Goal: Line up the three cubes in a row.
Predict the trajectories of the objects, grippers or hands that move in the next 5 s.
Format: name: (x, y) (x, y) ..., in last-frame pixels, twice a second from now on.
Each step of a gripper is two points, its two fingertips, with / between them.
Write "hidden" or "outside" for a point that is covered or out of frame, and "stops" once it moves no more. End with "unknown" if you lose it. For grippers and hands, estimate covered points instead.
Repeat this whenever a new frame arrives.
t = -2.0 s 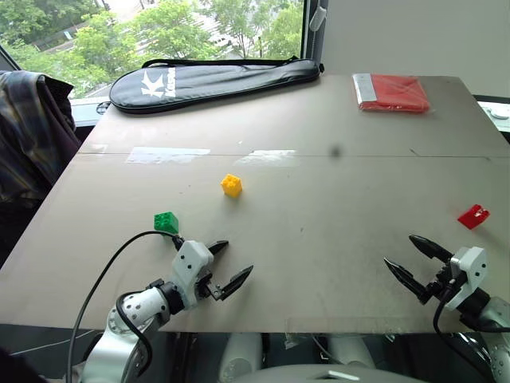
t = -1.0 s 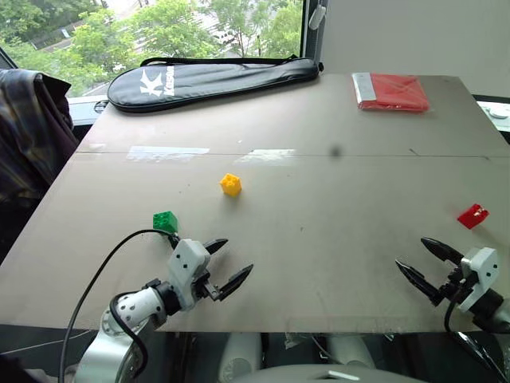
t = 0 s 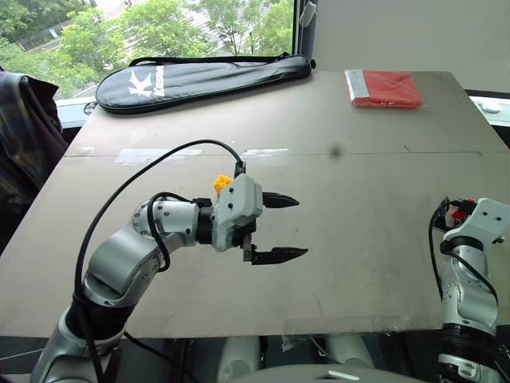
red cube: (465, 211) (463, 211) (390, 219) (376, 217) stops
left gripper: (300, 203)/(308, 250) (302, 204)/(310, 253) (286, 217)/(296, 263) (281, 215)/(291, 259) (275, 211)/(284, 255) (273, 214)/(282, 257) (272, 215)/(281, 259) (263, 211)/(276, 250) (226, 189)/(256, 210) (107, 231)/(154, 222) (131, 229)/(175, 221)
right gripper: (446, 198)/(486, 201) (455, 199)/(477, 203) (378, 211)/(402, 211) (365, 210)/(388, 209) (353, 209)/(385, 208) (349, 209)/(387, 209) (344, 212)/(382, 212) (349, 209)/(385, 205) (341, 214)/(377, 199) (333, 258)/(354, 221) (336, 277)/(354, 235)

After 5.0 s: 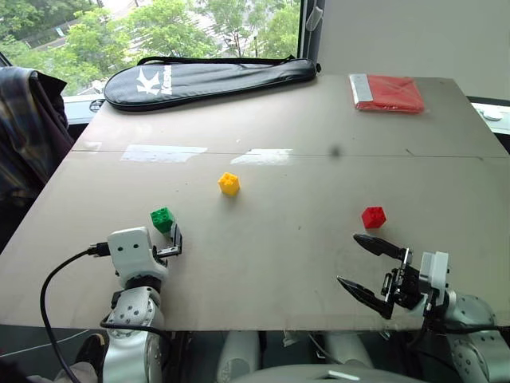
green cube: (163, 219) (161, 217) (189, 212) (252, 212) (320, 218) (332, 217) (339, 217) stops
left gripper: (131, 229)/(175, 221) (146, 222)/(173, 217) (178, 215)/(201, 216) (246, 210)/(260, 219) (318, 210)/(322, 228) (330, 208)/(334, 231) (335, 207)/(340, 235) (334, 202)/(337, 234) (330, 198)/(334, 228) (326, 191)/(332, 221) (326, 167)/(332, 205)
right gripper: (336, 277)/(354, 235) (336, 276)/(354, 236) (336, 277)/(356, 237) (349, 271)/(372, 238) (367, 263)/(397, 239) (364, 263)/(394, 240) (362, 262)/(392, 239) (359, 262)/(389, 239) (358, 262)/(387, 239) (356, 262)/(385, 238) (355, 265)/(383, 240)

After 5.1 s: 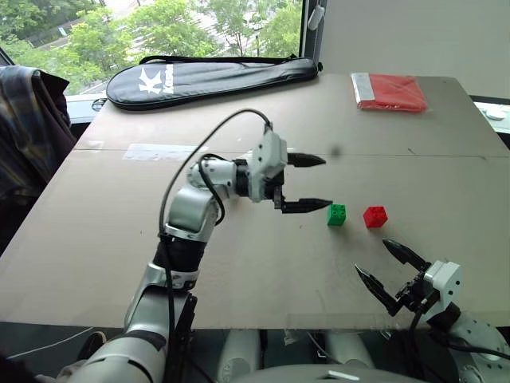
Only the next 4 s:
yellow cube: hidden (232, 183) (232, 183) (231, 184) (269, 201) (297, 212) stops
left gripper: (326, 162)/(332, 202) (220, 163)/(248, 181) (206, 176)/(233, 190) (226, 180)/(245, 186) (265, 196)/(280, 210) (297, 204)/(305, 223) (301, 203)/(307, 224) (291, 204)/(295, 234) (239, 233)/(256, 261)
right gripper: (355, 266)/(382, 240) (353, 264)/(379, 238) (347, 275)/(370, 243) (347, 272)/(371, 241) (349, 274)/(371, 243) (350, 276)/(376, 246) (350, 274)/(377, 244) (353, 274)/(378, 244) (369, 277)/(391, 246)

